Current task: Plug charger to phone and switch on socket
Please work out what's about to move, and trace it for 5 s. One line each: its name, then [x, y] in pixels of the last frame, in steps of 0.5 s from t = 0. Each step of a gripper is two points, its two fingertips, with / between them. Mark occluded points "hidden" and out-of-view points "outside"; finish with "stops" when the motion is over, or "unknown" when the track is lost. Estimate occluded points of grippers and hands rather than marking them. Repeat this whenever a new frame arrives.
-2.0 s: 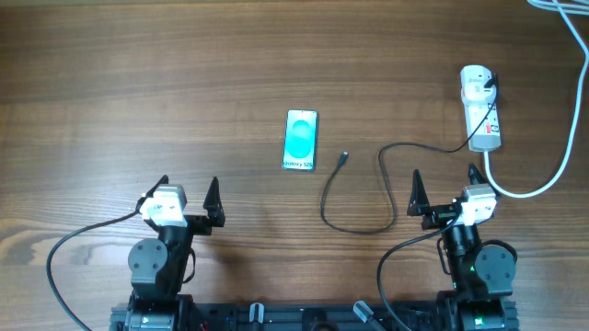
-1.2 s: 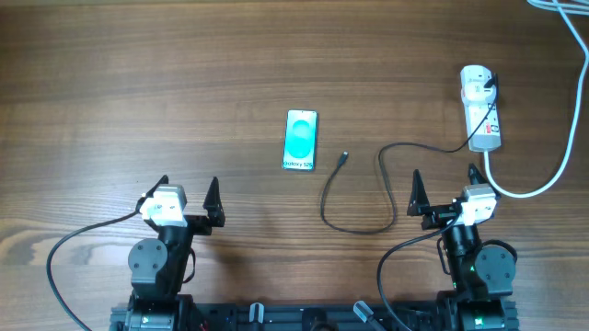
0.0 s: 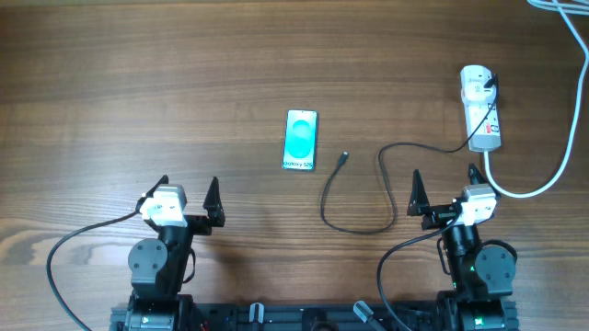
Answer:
robot's left gripper: [168, 178]/[215, 179] [168, 178]/[215, 179] [168, 178]/[215, 179] [168, 178]/[215, 179] [174, 177]/[220, 181] [203, 174]/[244, 192] [205, 167]/[244, 188] [180, 155]/[227, 164] [208, 161]/[248, 169] [174, 188]/[221, 181] [187, 197]/[231, 186]

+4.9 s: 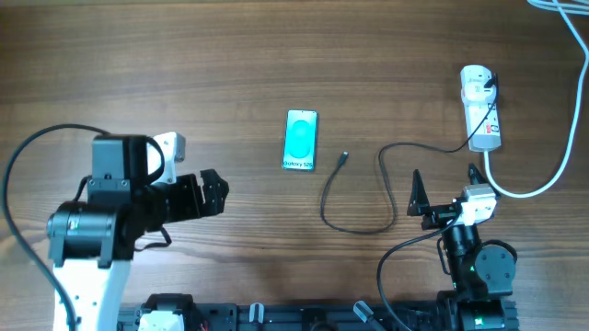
robot's left gripper: [181, 195]/[227, 187] [210, 190]/[254, 182] [197, 166]/[246, 155] [202, 159]/[250, 148] [208, 161]/[254, 150] [222, 155]/[266, 143] [225, 148]/[268, 135] [237, 157]/[279, 143] [239, 127]/[287, 113] [247, 145]/[295, 138] [265, 135]/[311, 127]

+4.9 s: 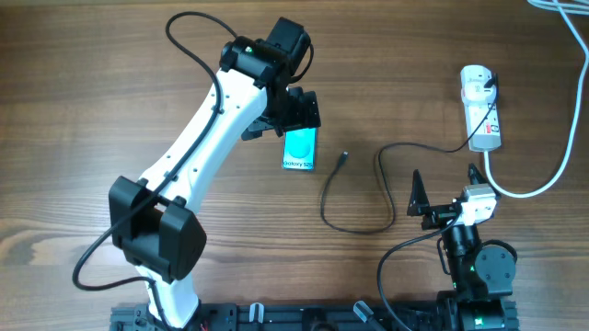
robot's left gripper: [264, 134]/[311, 125] [269, 134]/[313, 124] [269, 138]/[312, 129] [273, 130]/[315, 120] [271, 132]/[312, 123] [274, 128]/[315, 118] [276, 128]/[316, 118] [276, 128]/[316, 119] [280, 136]/[320, 133] [283, 135]/[324, 137] [283, 134]/[323, 137]

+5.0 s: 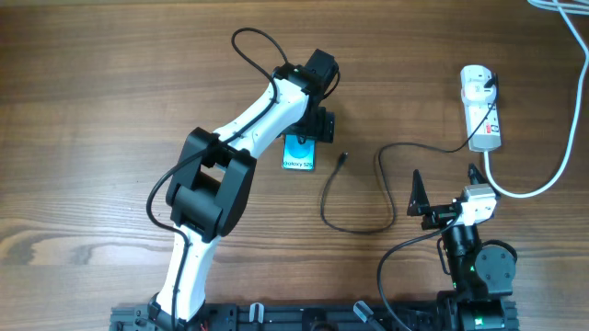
blue-screen smartphone: [300, 140] [300, 140] [300, 140] [299, 140] [297, 140] [296, 141] [297, 143] [305, 137] [316, 122] [318, 113] [320, 104]
robot's left gripper: [283, 134]/[323, 137] [279, 140]/[319, 143] [281, 137]/[320, 140] [281, 140]/[318, 143] [283, 140]/[316, 143] [284, 141]/[315, 143] [285, 141]/[315, 144] [291, 137]/[322, 137] [311, 131]/[339, 122] [317, 115]/[331, 93] [322, 111]/[329, 84]

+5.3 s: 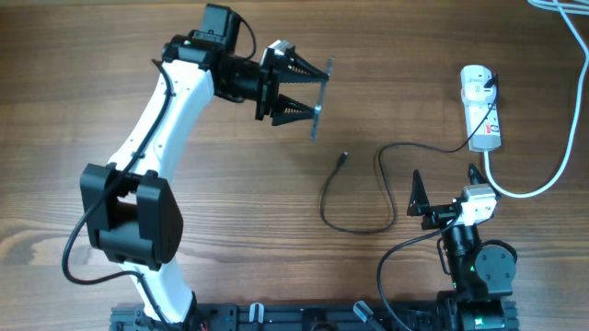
blue-screen smartphone: [321, 98] [308, 94] [295, 89] stops
robot's left gripper: [318, 110]/[324, 79] [293, 101]/[296, 67] stops

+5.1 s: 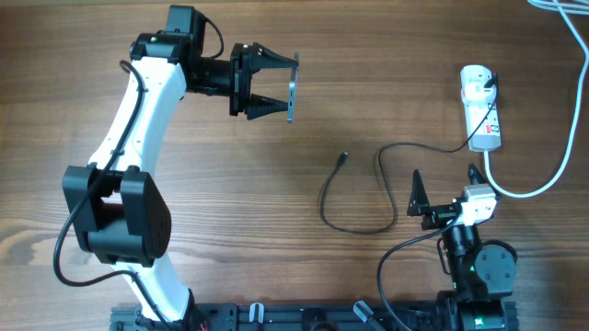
robot's right gripper: [417, 171]/[468, 165] [417, 171]/[468, 165] [417, 171]/[468, 165] [417, 171]/[468, 165] [398, 180]/[418, 176] [436, 212]/[420, 179] [396, 179]/[408, 154] [355, 177]/[371, 141] [292, 158]/[338, 128] [296, 149]/[349, 135] [278, 132]/[333, 120]

